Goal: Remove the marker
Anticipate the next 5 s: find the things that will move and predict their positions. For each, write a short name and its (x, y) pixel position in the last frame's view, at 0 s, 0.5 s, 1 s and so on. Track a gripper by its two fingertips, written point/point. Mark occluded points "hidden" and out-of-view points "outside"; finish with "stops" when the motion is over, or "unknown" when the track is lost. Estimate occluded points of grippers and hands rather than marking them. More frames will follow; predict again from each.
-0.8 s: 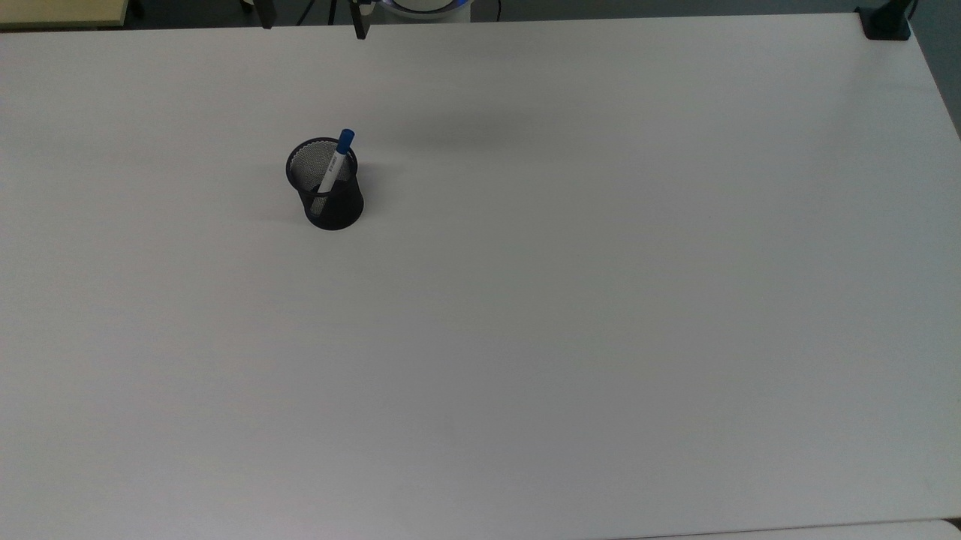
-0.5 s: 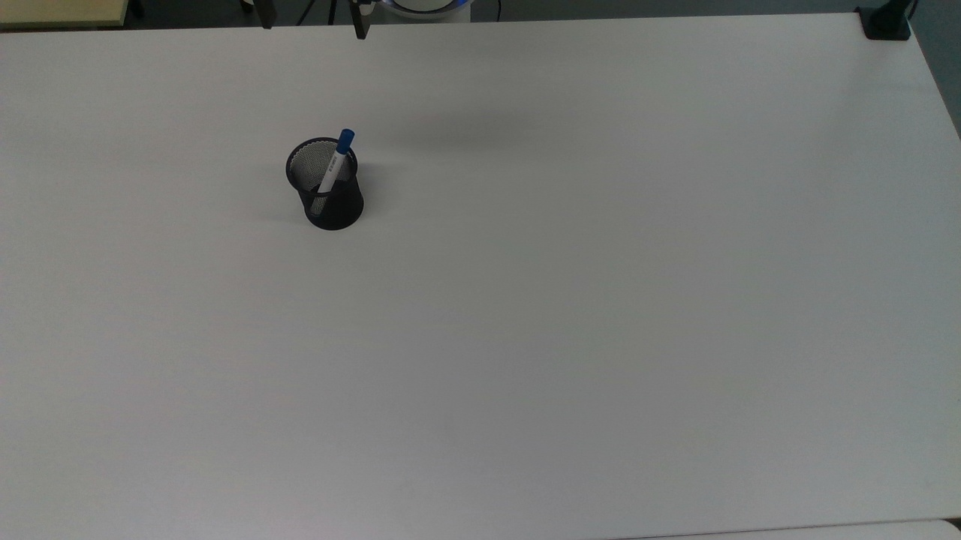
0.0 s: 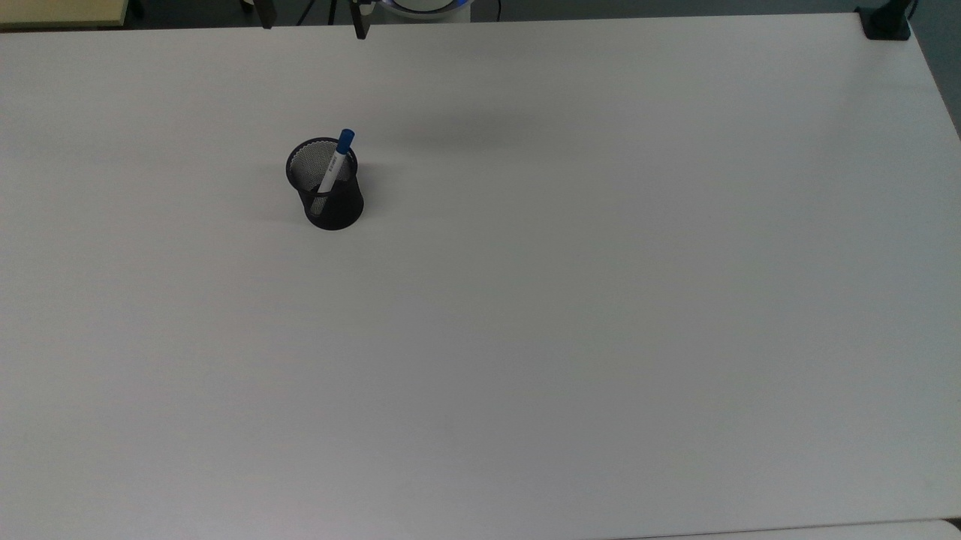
black two-finger gripper: (267, 27)/(362, 36) (272, 25)/(368, 26) (279, 35)/(364, 34) (287, 53)/(366, 51) (301, 86)/(368, 86) (315, 110)/(358, 120) (316, 124)/(357, 141) (315, 135)/(360, 152) (320, 140)/(356, 154) (330, 145)/(348, 152) (327, 142)/(339, 147)

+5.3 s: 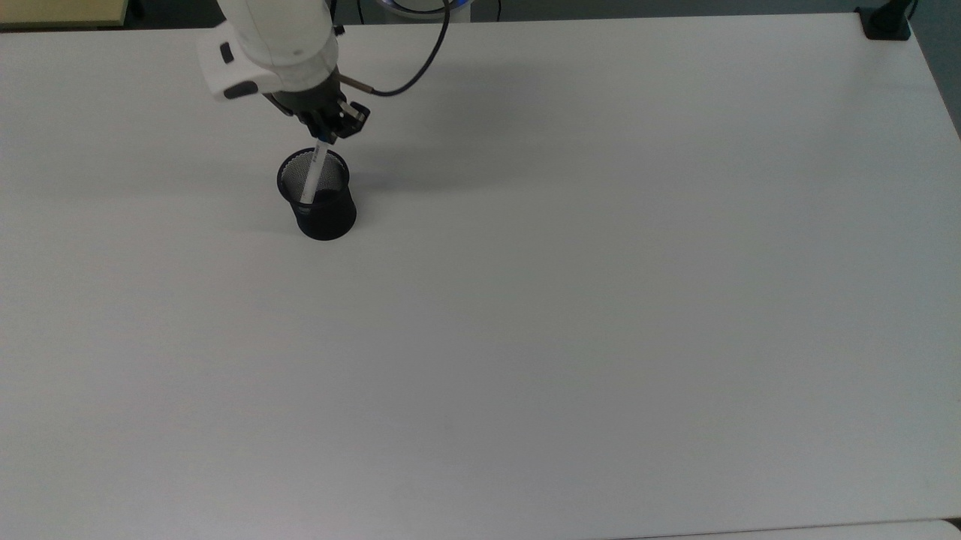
white marker with blue cap: (315, 170) (339, 123) (428, 55) (506, 17) hidden hidden hidden hidden (506, 120) stops
black two-finger gripper: (320, 138)/(332, 143) (341, 85)/(355, 89) (392, 29)/(407, 31) outside (492, 102)/(507, 106) (494, 133)/(507, 138) (489, 142)/(511, 148) (481, 112)/(530, 125) (486, 64)/(541, 79) outside outside

